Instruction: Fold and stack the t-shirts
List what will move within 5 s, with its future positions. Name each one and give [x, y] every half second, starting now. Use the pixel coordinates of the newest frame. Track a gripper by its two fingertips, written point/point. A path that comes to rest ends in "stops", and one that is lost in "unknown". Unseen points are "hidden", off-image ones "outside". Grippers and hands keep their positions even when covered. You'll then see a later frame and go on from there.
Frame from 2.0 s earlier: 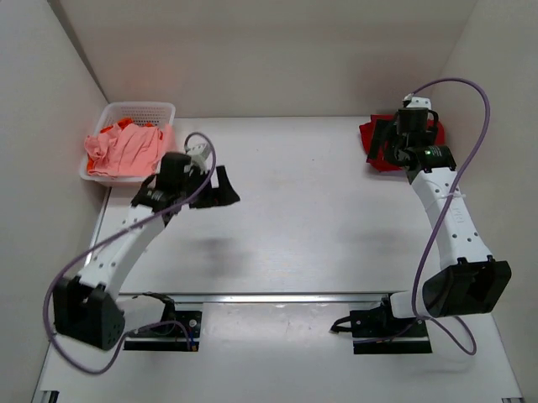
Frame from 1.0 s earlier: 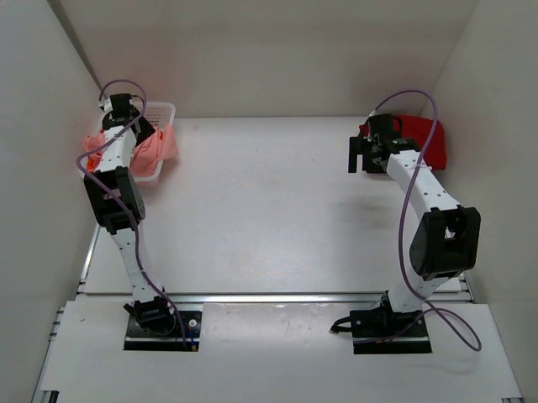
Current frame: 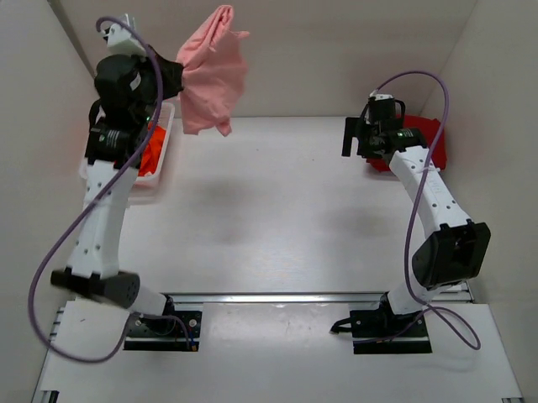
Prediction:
pink t-shirt: [212, 76] [217, 212] [217, 215] [218, 193] [243, 147] [245, 177] [245, 181] [267, 168] [326, 133] [290, 140] [324, 154]
robot's left gripper: [179, 63]/[179, 63] [212, 181]/[228, 177] [195, 219]/[215, 213] [221, 169]/[221, 169] [213, 77]/[213, 77] [203, 150]/[203, 150] [199, 153]/[199, 153] [210, 124]/[210, 124] [208, 98]/[208, 98] [212, 97]/[212, 97] [204, 93]/[204, 93]
robot's right gripper: [348, 151]/[378, 152] [333, 153]/[363, 154] [274, 209]/[299, 204] [274, 211]/[299, 208] [306, 196]/[331, 199] [269, 203]/[275, 202] [246, 187]/[249, 187] [309, 136]/[309, 136] [373, 66]/[373, 66] [365, 89]/[365, 89] [396, 100]/[396, 100]

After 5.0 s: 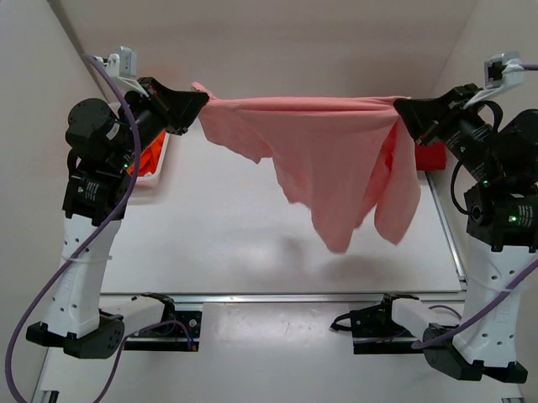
pink t-shirt: [324, 154] [284, 168] [257, 178] [256, 178] [259, 171] [268, 160] [279, 183] [269, 191] stops
robot's left gripper: [205, 94]/[205, 94] [205, 105]/[205, 105] [209, 145]/[209, 145] [208, 157]/[208, 157] [201, 149]/[201, 149] [168, 90]/[168, 90] [185, 64]/[185, 64] [207, 97]/[223, 97] [218, 177]/[236, 179] [223, 253]/[240, 251] [224, 272]/[238, 269]
robot's right gripper: [397, 100]/[397, 100] [341, 73]/[353, 74] [265, 214]/[276, 206] [289, 231]/[301, 224] [309, 212]/[309, 212] [416, 127]/[416, 127] [411, 104]/[411, 104] [359, 95]/[368, 96] [355, 160]/[368, 161] [343, 219]/[358, 221] [344, 221]/[361, 226]

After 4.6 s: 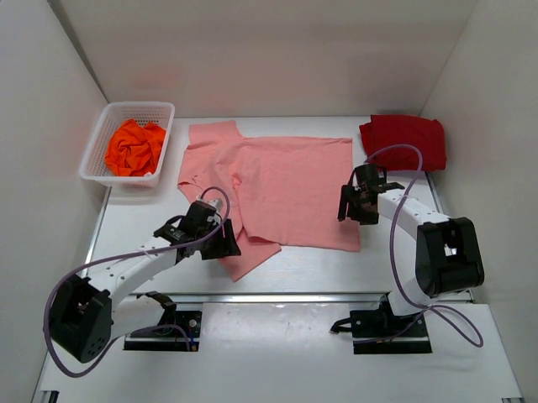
pink t-shirt: [267, 193] [267, 193] [268, 194] [269, 196] [274, 201] [277, 203] [277, 197] [277, 189] [276, 187] [276, 187] [276, 193]
robot's left gripper: [225, 257]/[242, 254] [231, 270]/[232, 270] [225, 266]/[225, 266] [216, 271]/[216, 271] [203, 263]/[203, 263] [198, 258]/[198, 258] [198, 213]/[198, 213] [193, 187]/[193, 187] [188, 179]/[202, 176] [192, 219]/[205, 217] [200, 227]/[211, 225]
robot's right gripper: [341, 219]/[358, 221] [343, 223]/[360, 228] [342, 238]/[362, 244] [355, 248]/[355, 248] [374, 251]/[374, 251] [379, 250]/[379, 250] [378, 234]/[378, 234] [377, 213]/[377, 213] [371, 195]/[379, 199] [364, 204]/[385, 210] [356, 216]/[356, 216]

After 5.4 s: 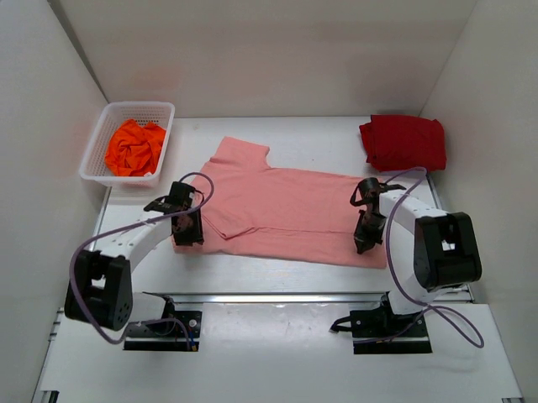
pink t-shirt: [277, 210] [277, 211] [276, 215] [274, 220] [274, 220] [274, 220] [275, 220] [275, 220] [276, 221] [278, 224] [279, 235]
robot's left gripper: [192, 244]/[203, 242] [199, 217]/[209, 215] [197, 236]/[206, 235] [191, 251]/[199, 250] [197, 159]/[220, 155] [198, 158]/[219, 156] [215, 161]/[215, 161] [215, 170]/[215, 170] [212, 172]/[212, 172] [199, 183]/[199, 183] [194, 208]/[194, 208]
robot's right gripper: [360, 251]/[360, 251] [360, 226]/[360, 226] [353, 238]/[353, 238] [353, 237]/[353, 237] [351, 195]/[353, 196] [358, 185]/[363, 187] [360, 184]/[373, 190] [364, 178]/[372, 182] [367, 177]/[367, 177] [367, 185]/[367, 185] [377, 207]/[377, 207]

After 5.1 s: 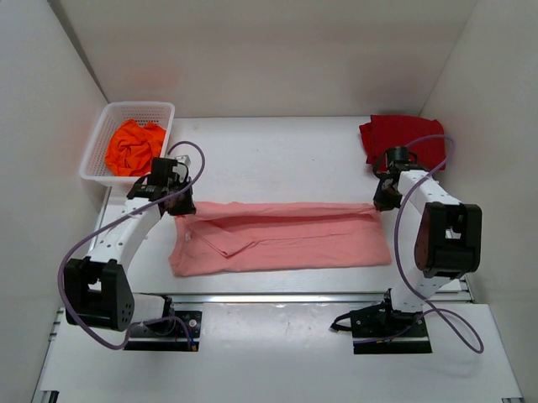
pink t-shirt: [279, 237] [279, 238] [279, 238] [279, 238] [281, 232] [286, 220] [290, 207] [269, 208] [256, 203] stops
robot's left gripper: [194, 210]/[194, 210] [190, 222]/[192, 221] [185, 219]/[195, 217] [202, 233]/[209, 232] [208, 240]/[215, 239] [222, 216]/[227, 215] [254, 155]/[255, 155] [252, 148]/[252, 148] [249, 131]/[260, 126] [227, 233]/[241, 232] [221, 278]/[236, 275]
robot's right gripper: [378, 208]/[378, 208] [376, 217]/[387, 221] [382, 215]/[385, 216] [356, 213]/[356, 213] [356, 233]/[356, 233] [363, 222]/[363, 222] [336, 240]/[336, 240] [289, 255]/[289, 255] [267, 247]/[277, 247] [288, 251]/[297, 251] [285, 273]/[296, 273]

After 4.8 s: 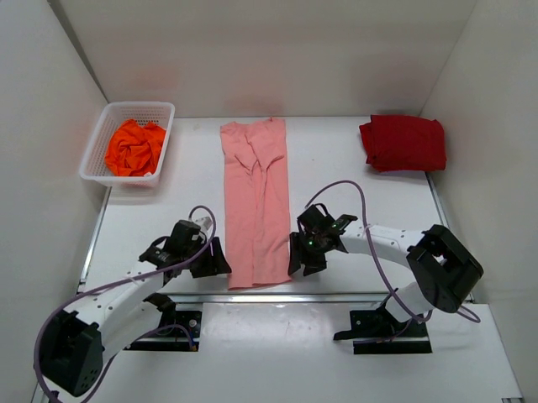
pink t-shirt: [256, 203] [256, 203] [256, 204] [255, 194] [257, 179] [257, 179] [257, 179] [259, 189] [267, 224] [268, 208] [275, 191]
robot's left gripper: [217, 273]/[232, 271] [232, 279]/[232, 279] [227, 285]/[227, 285] [225, 243]/[225, 243] [223, 197]/[229, 194] [218, 197]/[230, 190] [228, 234]/[241, 227] [235, 239]/[235, 239] [229, 277]/[229, 277] [232, 220]/[232, 220] [222, 165]/[229, 159]
robot's right gripper: [290, 274]/[301, 275] [287, 279]/[287, 279] [293, 285]/[293, 285] [283, 245]/[283, 245] [281, 177]/[286, 178] [297, 201]/[307, 203] [291, 228]/[301, 232] [295, 245]/[295, 245] [305, 283]/[305, 283] [307, 224]/[307, 224] [315, 154]/[326, 160]

